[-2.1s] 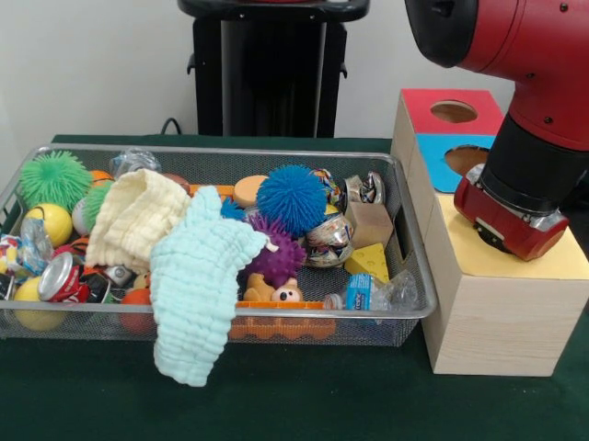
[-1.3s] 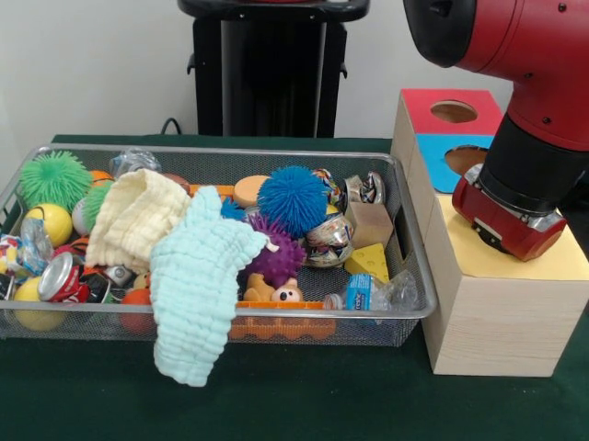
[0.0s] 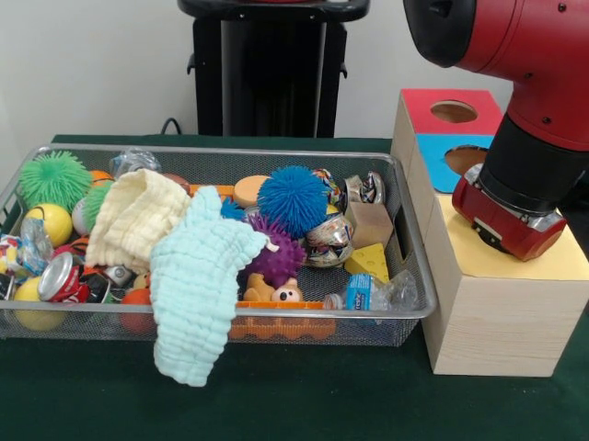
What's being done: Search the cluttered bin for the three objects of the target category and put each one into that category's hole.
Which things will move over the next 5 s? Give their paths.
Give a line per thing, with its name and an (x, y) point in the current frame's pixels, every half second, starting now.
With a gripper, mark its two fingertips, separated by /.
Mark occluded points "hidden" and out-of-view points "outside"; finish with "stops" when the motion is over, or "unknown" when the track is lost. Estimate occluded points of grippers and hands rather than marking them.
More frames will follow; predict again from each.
gripper: (471, 286)/(461, 278) (471, 286)/(460, 278) (470, 284)/(460, 276) (471, 280)/(461, 272) (479, 273)/(469, 265) (488, 258)/(476, 249) (488, 257)/(476, 249) (488, 257)/(476, 248) (490, 252)/(478, 243) (490, 252)/(478, 243) (495, 241)/(482, 232)

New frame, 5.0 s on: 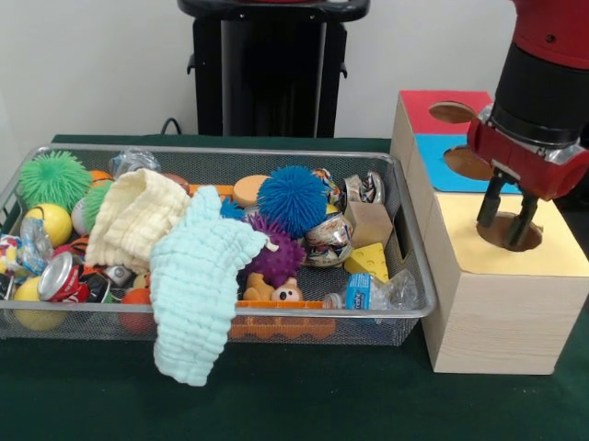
gripper: (496, 239)/(482, 230) (518, 196)/(493, 183) (534, 171)/(495, 153) (527, 173)/(488, 155) (499, 165)/(499, 165) (495, 165)/(495, 165) (487, 167)/(487, 167) (461, 173)/(461, 173) (410, 164)/(391, 153) (404, 146)/(377, 131) (410, 137)/(381, 123)

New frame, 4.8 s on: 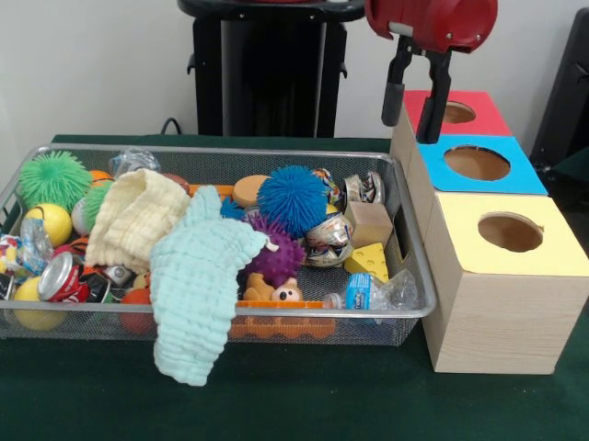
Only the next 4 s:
gripper: (413, 136)/(385, 123) (393, 141)/(364, 126) (329, 149)/(304, 132) (313, 160)/(291, 142) (356, 161)/(332, 142) (372, 181)/(348, 160) (311, 190)/(291, 168) (308, 175)/(289, 154) (351, 165)/(328, 146)

